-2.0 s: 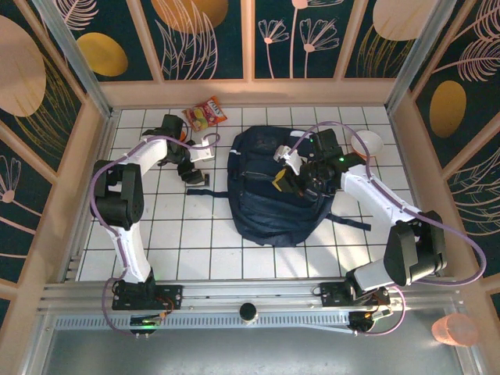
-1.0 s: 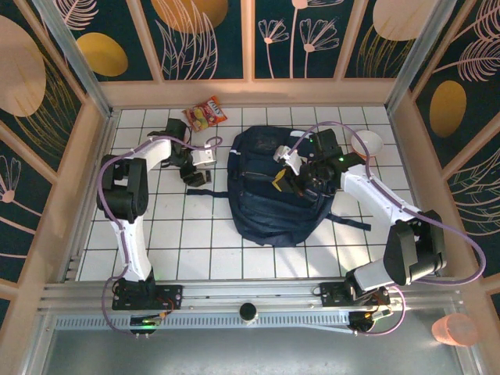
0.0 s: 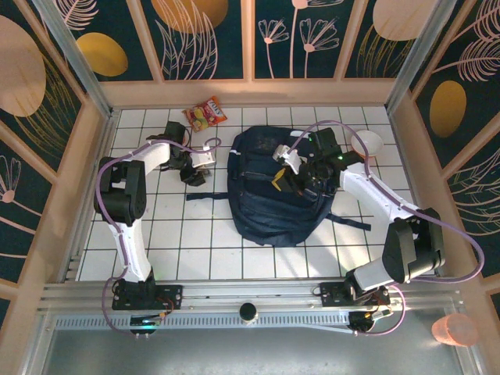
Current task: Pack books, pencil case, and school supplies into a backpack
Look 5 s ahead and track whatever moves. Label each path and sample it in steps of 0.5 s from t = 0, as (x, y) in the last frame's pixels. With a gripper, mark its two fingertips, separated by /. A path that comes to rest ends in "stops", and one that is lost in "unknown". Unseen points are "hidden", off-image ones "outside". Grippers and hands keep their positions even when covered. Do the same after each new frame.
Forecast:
small gray calculator: (198, 174) (198, 174) (199, 173) (198, 168) (198, 163) (228, 172) (267, 190) (273, 186) (279, 182) (282, 180) hidden
robot's left gripper: (202, 167)/(206, 180) (200, 164)/(202, 170) (201, 159)/(205, 178) (203, 166)/(206, 181) (200, 158)/(203, 170) (232, 166)/(232, 183) (272, 180)/(268, 197) (277, 177)/(271, 199) (272, 173)/(270, 196) (239, 165)/(243, 189) (246, 168)/(246, 189)
robot's right gripper: (273, 182)/(273, 181) (273, 182)/(273, 181) (273, 182)/(273, 182) (273, 183)/(273, 182) (272, 181)/(272, 181) (276, 167)/(276, 166) (276, 163)/(276, 163) (276, 163)/(276, 163) (276, 163)/(277, 163) (275, 180)/(275, 179) (274, 189)/(274, 188)

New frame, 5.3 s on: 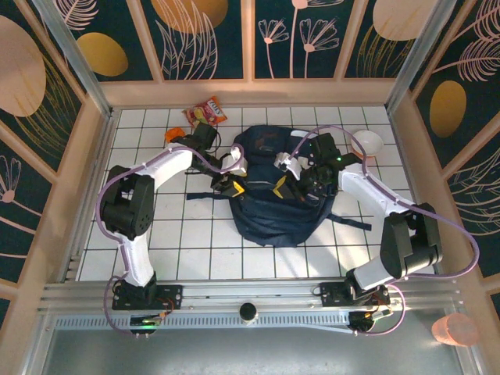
robot's left gripper: (247, 176)/(244, 191) (243, 189)/(242, 196) (244, 189)/(244, 193) (242, 190)/(242, 190) (243, 188)/(243, 190) (245, 187)/(245, 188) (243, 191)/(243, 191) (245, 200)/(246, 200) (250, 205)/(251, 209) (259, 210)/(260, 214) (261, 210)/(262, 222)
robot's right gripper: (274, 191)/(274, 190) (273, 190)/(275, 184) (275, 203)/(280, 196) (261, 208)/(269, 203) (260, 210)/(268, 216) (267, 199)/(273, 207) (269, 199)/(272, 204) (271, 196)/(272, 197) (270, 190)/(271, 191) (272, 191)/(273, 192) (279, 194)/(280, 194)

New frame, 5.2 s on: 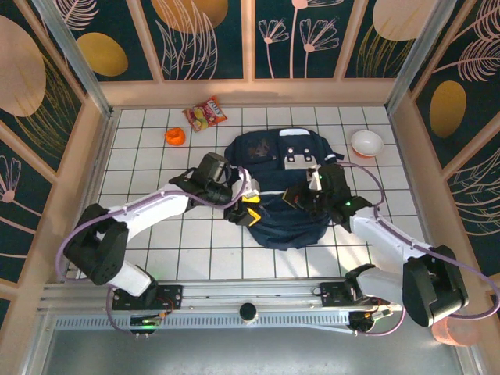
navy blue backpack: (281, 187) (283, 187) (282, 187) (281, 187) (282, 187) (282, 187) (278, 187) (272, 187) stops
robot's left gripper: (259, 202)/(260, 218) (259, 181)/(257, 202) (256, 196)/(256, 196) (257, 214)/(257, 214) (250, 167)/(256, 185) (245, 145)/(262, 150) (234, 167)/(250, 168) (219, 175)/(240, 176) (210, 144)/(233, 156) (232, 158)/(242, 178) (253, 182)/(249, 205)
robot's right gripper: (283, 196)/(284, 196) (286, 194)/(286, 194) (291, 191)/(291, 191) (288, 186)/(288, 186) (312, 178)/(318, 183) (334, 170)/(341, 176) (313, 170)/(320, 174) (297, 156)/(303, 160) (320, 142)/(327, 145) (322, 168)/(330, 170) (321, 181)/(328, 184)

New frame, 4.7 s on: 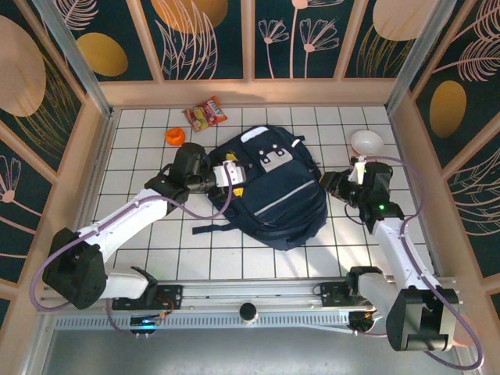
robot's left gripper: (238, 163)/(243, 188) (260, 196)/(252, 215) (260, 206)/(252, 221) (264, 207)/(256, 222) (268, 204)/(260, 221) (268, 211)/(261, 225) (269, 216)/(269, 216) (269, 210)/(269, 210) (266, 204)/(266, 204) stops
robot's right gripper: (322, 177)/(329, 180) (320, 183)/(328, 186) (320, 184)/(327, 187) (320, 184)/(327, 188) (320, 185)/(327, 188) (319, 186)/(327, 190) (320, 186)/(327, 189) (297, 201)/(303, 201) (278, 214)/(286, 212) (276, 212)/(284, 210) (273, 207)/(284, 204)

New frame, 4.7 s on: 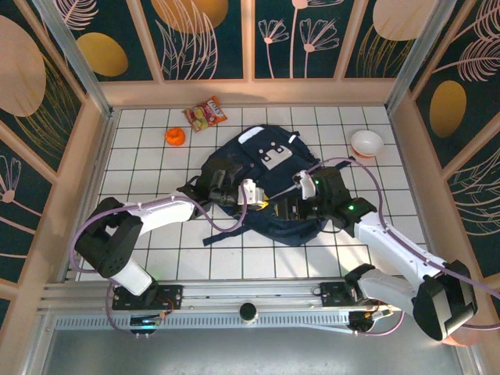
robot's left gripper: (268, 202)/(268, 202) (268, 201)/(268, 201) (269, 200)/(269, 200) (269, 199)/(269, 199) (259, 197)/(259, 198) (261, 197)/(259, 213) (266, 205)/(266, 205) (267, 204)/(267, 204) (260, 201)/(260, 201) (255, 190)/(254, 205) (273, 196)/(272, 207)
robot's right gripper: (276, 209)/(285, 206) (271, 209)/(283, 204) (277, 205)/(283, 203) (280, 204)/(281, 203) (271, 205)/(271, 205) (269, 211)/(269, 211) (272, 212)/(275, 211) (276, 211)/(278, 211) (289, 205)/(289, 205) (282, 208)/(282, 208) (282, 209)/(282, 209)

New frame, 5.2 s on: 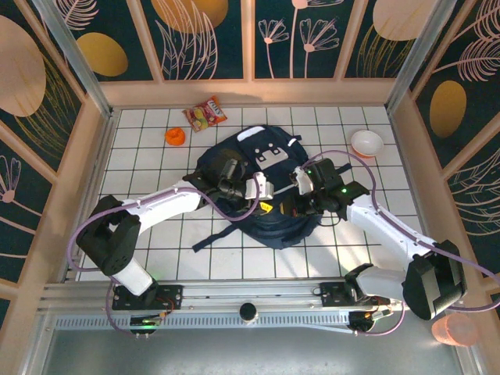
navy blue backpack: (262, 186) (262, 186) (262, 186) (261, 186) (258, 185) (256, 185) (257, 185) (255, 186) (251, 187) stops
robot's left gripper: (273, 193)/(272, 207) (274, 193)/(273, 208) (272, 194)/(274, 208) (273, 202)/(273, 206) (263, 205)/(263, 205) (247, 198)/(248, 204) (270, 196)/(272, 209) (267, 204)/(267, 205) (253, 193)/(253, 205) (276, 199)/(275, 213) (275, 201)/(275, 202)

